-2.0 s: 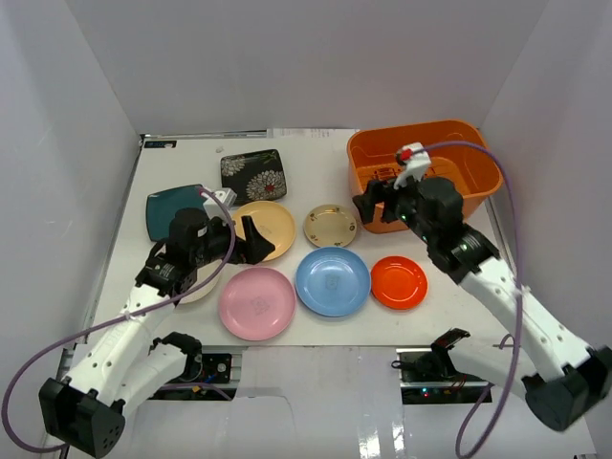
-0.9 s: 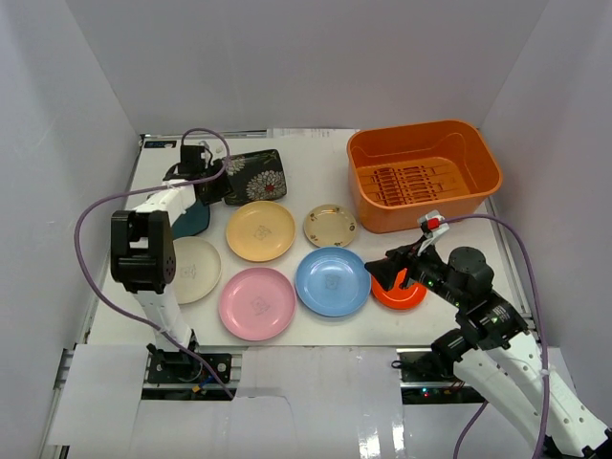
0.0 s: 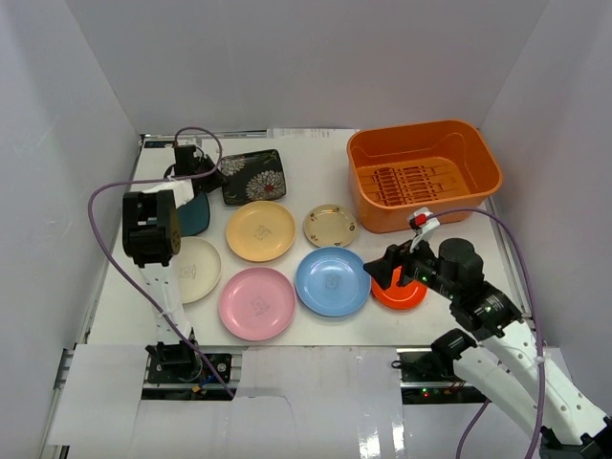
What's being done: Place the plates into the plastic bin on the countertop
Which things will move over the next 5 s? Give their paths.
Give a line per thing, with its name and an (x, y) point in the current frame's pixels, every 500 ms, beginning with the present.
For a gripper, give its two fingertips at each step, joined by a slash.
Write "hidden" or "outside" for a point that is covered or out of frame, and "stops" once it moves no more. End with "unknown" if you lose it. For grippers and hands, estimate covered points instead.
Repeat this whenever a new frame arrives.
black floral square plate: (253, 177) (255, 179) (254, 158) (274, 187) (315, 188) (364, 177) (418, 147) (417, 172) (399, 188) stops
robot's left gripper: (225, 183)/(227, 181) (227, 183)/(227, 183) (223, 167)/(223, 167) (240, 194)/(240, 194) (255, 205)/(255, 205) (264, 233)/(275, 238) (283, 276)/(295, 294) (282, 281)/(298, 299) (277, 267)/(298, 282) (265, 213)/(292, 212) (149, 227)/(164, 204)
robot's right gripper: (363, 265)/(384, 254) (355, 257)/(375, 248) (331, 222)/(355, 214) (313, 203)/(336, 197) (315, 201)/(317, 201) (388, 172)/(390, 173) (446, 140)/(448, 141) (435, 167)/(437, 168) (417, 175)/(444, 179) (395, 150)/(423, 152) (331, 242)/(352, 231)

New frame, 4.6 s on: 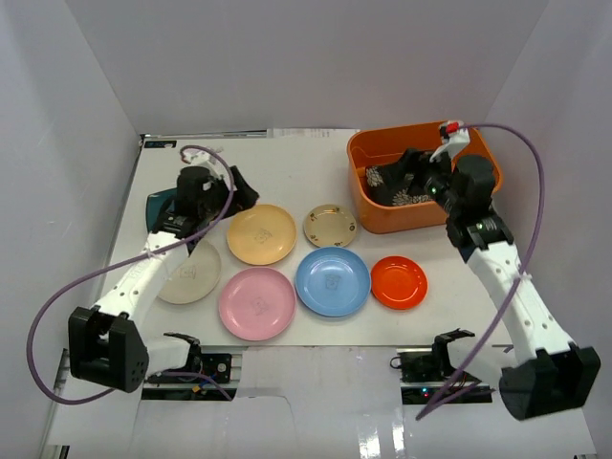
teal square plate: (178, 212) (178, 212) (178, 212) (178, 212) (182, 207) (183, 178) (252, 181) (293, 199) (320, 199) (415, 137) (423, 146)
robot's left gripper: (231, 204)/(257, 195) (139, 242)/(151, 218) (147, 250)/(155, 229) (155, 233)/(157, 226) (162, 227)/(162, 226) (161, 200)/(161, 200) (224, 189)/(224, 189) (265, 204)/(265, 204) (268, 211)/(274, 205) (278, 241)/(294, 255) (281, 267)/(300, 285)
robot's right gripper: (378, 167)/(405, 165) (324, 251)/(343, 237) (311, 266)/(326, 249) (307, 268)/(322, 252) (300, 264)/(315, 249) (287, 251)/(303, 238) (288, 199)/(308, 193) (310, 204)/(328, 201) (333, 199)/(336, 199) (443, 127)/(446, 129) (439, 141)/(442, 142)

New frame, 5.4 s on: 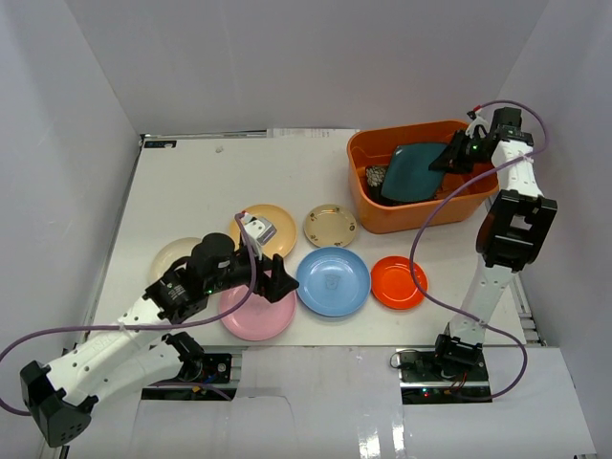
teal square plate: (415, 172) (407, 183) stops
blue round plate: (333, 281) (333, 281) (333, 281) (333, 281) (333, 281) (333, 281) (334, 286) (322, 248) (386, 177) (414, 167) (412, 183)
cream round plate: (185, 271) (185, 271) (185, 271) (185, 271) (185, 271) (185, 271) (180, 271) (179, 280) (180, 280) (193, 259) (219, 234)
robot's left gripper: (278, 265)/(299, 283) (277, 266)/(299, 282) (269, 259)/(295, 271) (245, 254)/(273, 254) (201, 269)/(224, 257) (202, 279)/(224, 270) (208, 278)/(222, 274) (212, 269)/(213, 269) (214, 265)/(214, 264) (218, 251)/(219, 250) (251, 219)/(252, 219)
robot's right gripper: (431, 166)/(433, 168) (416, 177)/(436, 185) (430, 150)/(458, 158) (382, 182)/(401, 182) (325, 290)/(338, 275) (322, 323)/(330, 309) (314, 317)/(314, 316) (304, 290)/(304, 290) (361, 171)/(361, 171) (388, 173)/(389, 173) (367, 171)/(393, 166)

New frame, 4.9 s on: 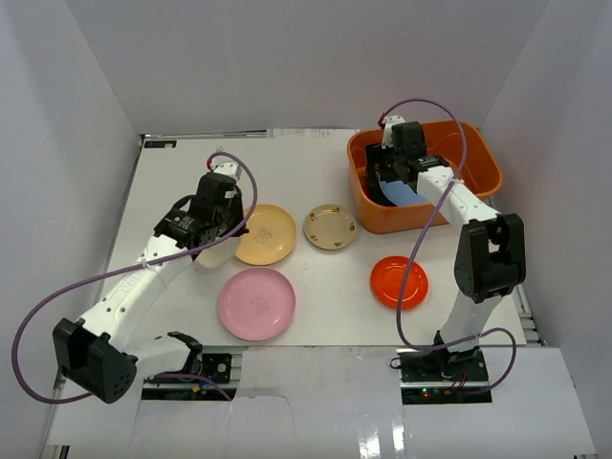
cream round plate: (211, 234) (285, 228) (303, 224) (305, 212) (370, 156) (413, 165) (413, 178) stops
pink round plate: (256, 303) (256, 303) (256, 303) (256, 303) (256, 303) (256, 303) (256, 303) (256, 303) (257, 303) (270, 285) (397, 140)
robot's left gripper: (243, 223)/(244, 223) (308, 238)/(309, 239) (328, 252)/(328, 253) (322, 244)/(330, 252) (267, 209)/(298, 217) (227, 227)/(252, 218) (230, 240)/(250, 229) (222, 237)/(241, 227) (213, 239)/(233, 230) (219, 245)/(235, 238) (229, 244)/(234, 242)
robot's right gripper: (369, 175)/(394, 169) (342, 169)/(362, 165) (313, 217)/(330, 213) (324, 216)/(326, 215) (383, 156)/(385, 157) (438, 172)/(441, 173) (431, 154)/(454, 166) (309, 245)/(329, 233) (288, 296)/(301, 286) (297, 275)/(297, 275) (436, 141)/(436, 141)

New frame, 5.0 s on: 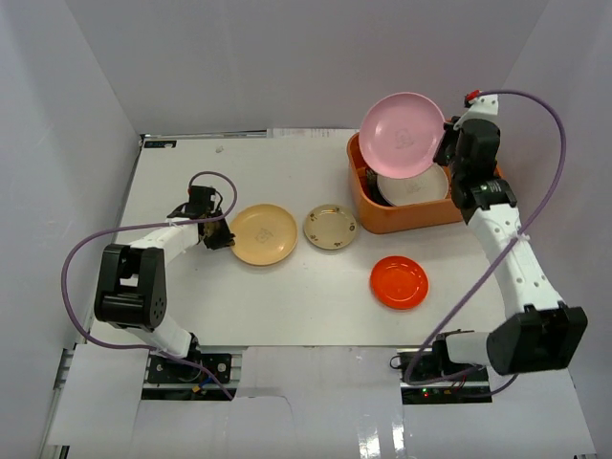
pink round plate: (402, 135) (414, 170) (414, 180) (414, 180) (414, 180) (414, 180) (414, 180) hidden hidden hidden hidden
yellow round plate: (263, 234) (265, 230) (310, 154) (390, 151) (425, 154) (420, 165) (415, 179) stops
small red-orange plate: (399, 282) (399, 282) (399, 282) (399, 282) (399, 282) (399, 282) (399, 282) (399, 282) (400, 281) (402, 280) (392, 265)
robot's left gripper: (230, 244)/(234, 242) (233, 237)/(233, 237) (271, 162)/(271, 162) (353, 153)/(353, 153) (387, 157)/(387, 157) (380, 153)/(400, 150) (363, 136)/(389, 137) (274, 215)/(295, 209) (283, 241)/(301, 233) (290, 241)/(307, 233) (297, 234)/(309, 228)
robot's right gripper: (442, 140)/(443, 140) (447, 170)/(451, 171) (438, 138)/(459, 143) (464, 117)/(464, 117) (440, 146)/(440, 146) (435, 154)/(435, 154) (407, 216)/(410, 216) (364, 277)/(381, 274) (368, 288)/(384, 283) (375, 284)/(381, 282) (365, 275)/(365, 274)

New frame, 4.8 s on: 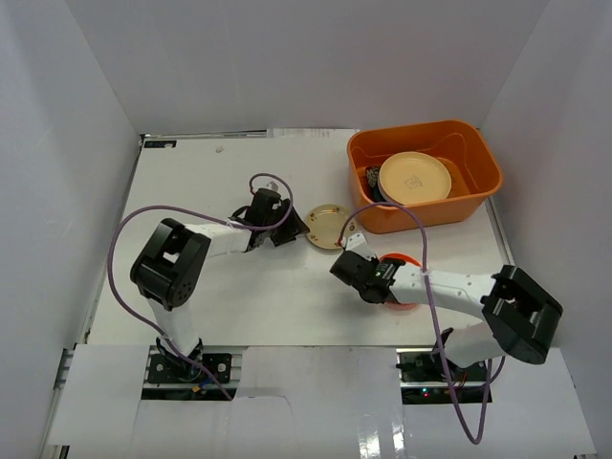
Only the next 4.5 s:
small red-orange plate: (398, 279) (379, 233) (398, 187) (409, 174) (412, 179) stops
small beige patterned plate: (330, 227) (330, 227) (331, 225) (321, 222) (341, 194) (381, 169) (405, 169) (415, 175) stops
robot's left gripper: (295, 237)/(309, 230) (301, 229)/(307, 226) (307, 223)/(307, 223) (299, 224)/(299, 224) (299, 194)/(299, 194) (356, 166)/(356, 166) (386, 161)/(387, 161) (384, 165)/(409, 159) (373, 114)/(402, 116) (276, 200)/(302, 210)
robot's right gripper: (376, 283)/(377, 282) (354, 238)/(354, 237) (395, 162)/(395, 162) (391, 171)/(397, 169) (384, 142)/(416, 142) (407, 178)/(434, 174) (399, 203)/(424, 198) (404, 204)/(430, 195) (411, 195)/(441, 189) (410, 211)/(441, 204)

